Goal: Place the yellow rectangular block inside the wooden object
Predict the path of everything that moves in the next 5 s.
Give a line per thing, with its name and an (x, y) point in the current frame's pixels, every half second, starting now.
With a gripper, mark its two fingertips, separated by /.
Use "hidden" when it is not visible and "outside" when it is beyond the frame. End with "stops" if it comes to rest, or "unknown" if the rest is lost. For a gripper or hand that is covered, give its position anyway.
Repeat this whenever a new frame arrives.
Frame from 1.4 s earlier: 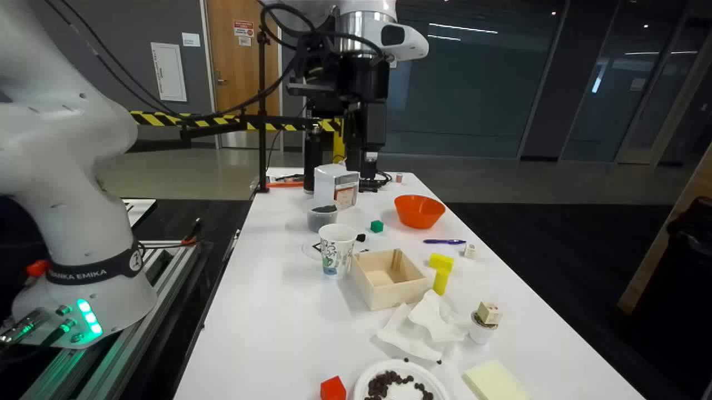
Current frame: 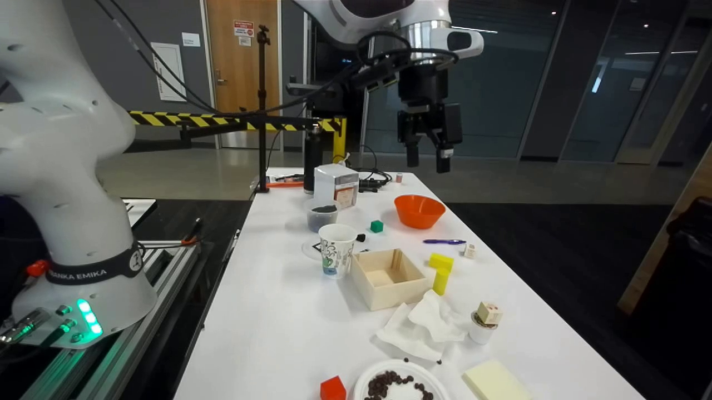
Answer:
gripper: (444, 173)/(416, 168) (464, 183)/(429, 176) (470, 191)/(432, 183) (470, 191)/(431, 186) (467, 198)/(428, 193) (471, 215)/(433, 211) (476, 228)/(439, 224) (469, 236)/(436, 230) (463, 247)/(430, 237) (461, 254)/(429, 244) (461, 255)/(429, 245)

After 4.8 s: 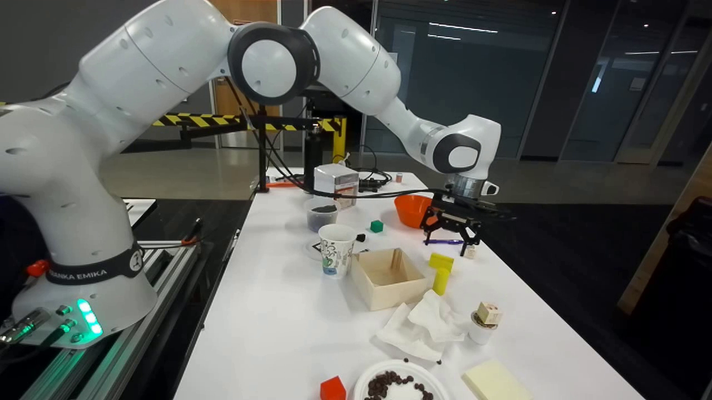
yellow rectangular block: (442, 262) (442, 262) (442, 262) (443, 262) (440, 259) (420, 248) (401, 236) (384, 239) (383, 257) (384, 275) (384, 281)
gripper: (461, 255)/(429, 245) (459, 257)/(427, 247) (459, 264)/(427, 255) (459, 266)/(430, 258) (459, 263)/(437, 258) (455, 242)/(432, 237) (419, 233)/(396, 223) (396, 244)/(374, 232) (396, 264)/(375, 251) (401, 273)/(379, 260) (411, 269)/(379, 253)

